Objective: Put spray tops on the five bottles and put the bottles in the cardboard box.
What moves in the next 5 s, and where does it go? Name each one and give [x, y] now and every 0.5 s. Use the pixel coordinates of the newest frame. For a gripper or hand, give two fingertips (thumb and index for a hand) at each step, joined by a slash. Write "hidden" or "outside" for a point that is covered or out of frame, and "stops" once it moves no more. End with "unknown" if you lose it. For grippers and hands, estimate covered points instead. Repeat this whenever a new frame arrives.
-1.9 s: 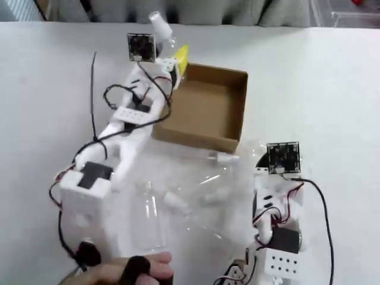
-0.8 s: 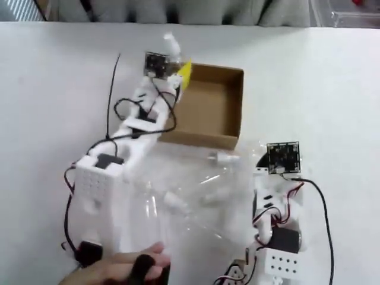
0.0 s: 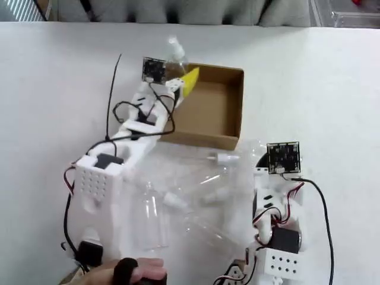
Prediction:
clear plastic bottle: [150, 218] [150, 218] [150, 218] [150, 218] [150, 218] [149, 218] [146, 219] [144, 220] [149, 225] [133, 189] [120, 168]
white spray top: [173, 200] [173, 200] [173, 200] [173, 200] [173, 200] [173, 200] [174, 201] [174, 202] [171, 201] [153, 187] [147, 183]
left gripper: [164, 63]/[199, 67] [160, 66]/[201, 75] [148, 77]/[189, 86] [133, 106]/[176, 114] [118, 160]/[163, 168] [118, 193]/[160, 199] [127, 192]/[165, 198] [136, 191]/[171, 197] [138, 188]/[167, 191] [117, 161]/[146, 160] [105, 141]/[134, 140]
human hand: [166, 273]/[163, 262] [153, 284]/[159, 276] outside outside outside outside outside outside outside outside outside

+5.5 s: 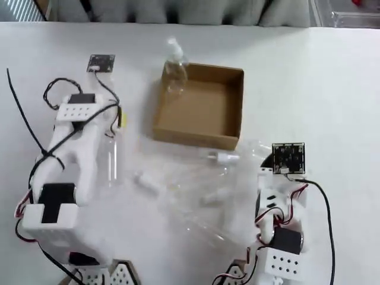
clear plastic bottle: [109, 153] [105, 157] stops
left gripper: [97, 125]/[125, 125] [91, 128]/[134, 129] [86, 143]/[128, 142] [87, 154]/[126, 151] [91, 157]/[129, 155] [95, 159]/[129, 158] [94, 158]/[125, 160] [94, 151]/[129, 154] [94, 147]/[133, 150] [93, 145]/[132, 151] [95, 147]/[133, 155]

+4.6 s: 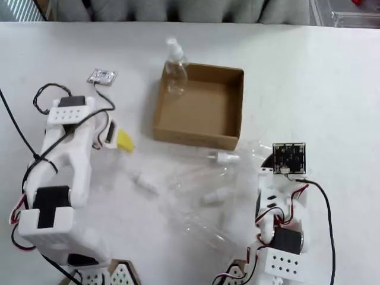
clear plastic bottle: [106, 160] [106, 160] [105, 157] [87, 132] [34, 146] [6, 158] [4, 161] [1, 164] [25, 157] [77, 153] [98, 154]
white spray top: [144, 181] [144, 181] [144, 181] [145, 181] [145, 181] hidden hidden hidden [195, 162] [300, 198] hidden
left gripper: [93, 145]/[132, 151] [96, 148]/[134, 156] [97, 144]/[125, 149] [75, 131]/[105, 129] [18, 144]/[48, 138] [0, 155]/[23, 147] [0, 156]/[17, 148] [0, 158]/[12, 149] [12, 154]/[42, 148] [65, 153]/[96, 151] [86, 153]/[118, 154]
right gripper: [273, 153]/[279, 153] [273, 153]/[279, 153] [273, 153]/[279, 153] [273, 153]/[279, 153] [218, 165]/[224, 162] [152, 191]/[160, 177] [148, 190]/[155, 178] [144, 190]/[151, 179] [201, 173]/[208, 163] [305, 205]/[312, 195] [329, 206]/[336, 197]

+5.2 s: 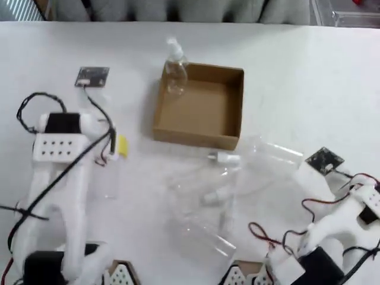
clear plastic bottle: [107, 155] [106, 160] [102, 159] [98, 157] [98, 157] [98, 158] [99, 159] [99, 159] [99, 159] [102, 157] [132, 156]
left gripper: [94, 153]/[126, 155] [93, 158]/[126, 160] [90, 158]/[123, 159] [85, 157]/[118, 156] [85, 157]/[118, 156] [85, 157]/[118, 157] [85, 158]/[118, 158] [85, 158]/[118, 158] [85, 158]/[118, 158] [90, 150]/[124, 151] [125, 133]/[159, 142]
right gripper: [338, 206]/[345, 197] [346, 193]/[352, 185] [359, 200]/[365, 194] [374, 211]/[379, 208] outside [355, 179]/[365, 182] [343, 176]/[352, 182] [335, 178]/[345, 184] [328, 179]/[337, 186] [335, 170]/[344, 177] [360, 157]/[368, 163]

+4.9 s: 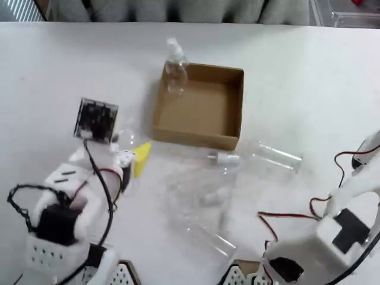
clear plastic bottle: [123, 158] [164, 149] [173, 154] [174, 158] [176, 158] [177, 158] [176, 157] [173, 156] stops
white spray top: hidden hidden [338, 97] [251, 58] [220, 65] [217, 72] [209, 85] [198, 93] [200, 79] stops
left gripper: [116, 136]/[151, 142] [157, 123]/[193, 142] [167, 130]/[198, 147] [167, 134]/[199, 151] [170, 135]/[201, 152] [170, 135]/[201, 152] [168, 134]/[200, 150] [165, 132]/[197, 147] stops
right gripper: [355, 160]/[365, 167] [379, 143]/[379, 149] [324, 88]/[349, 91] [238, 45]/[263, 43] [205, 52]/[236, 49] [202, 61]/[231, 57] [195, 76]/[223, 72] [185, 85]/[210, 81] [188, 70]/[214, 65] [185, 74]/[209, 71] [186, 72]/[211, 69]

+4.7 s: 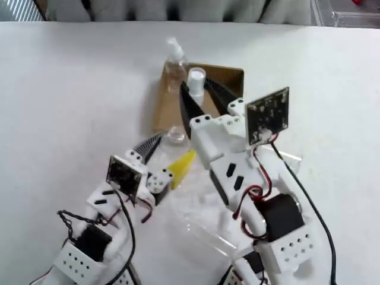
clear plastic bottle: [173, 156] [173, 156] [173, 156] [173, 156] [173, 156] [173, 156] [173, 156] [173, 156] [154, 144] [158, 131] [169, 120]
white spray top: [195, 89] [202, 75] [202, 78] [191, 90] [183, 109] [180, 124] [177, 126] [176, 126] [145, 107] [148, 91] [160, 77]
left gripper: [165, 132]/[197, 147] [165, 132]/[197, 147] [165, 132]/[197, 147] [165, 132]/[197, 147] [165, 132]/[197, 147] [164, 132]/[197, 147] [164, 132]/[197, 147] [164, 132]/[197, 147] [139, 121]/[174, 127] [140, 110]/[179, 114] [148, 100]/[192, 104]
right gripper: [183, 81]/[205, 78] [188, 66]/[214, 63] [188, 69]/[216, 64] [178, 82]/[203, 77] [170, 99]/[195, 90] [176, 102]/[196, 91] [191, 91]/[197, 90] [190, 96]/[196, 94] [199, 119]/[205, 118] [183, 143]/[189, 139] [163, 164]/[169, 157]

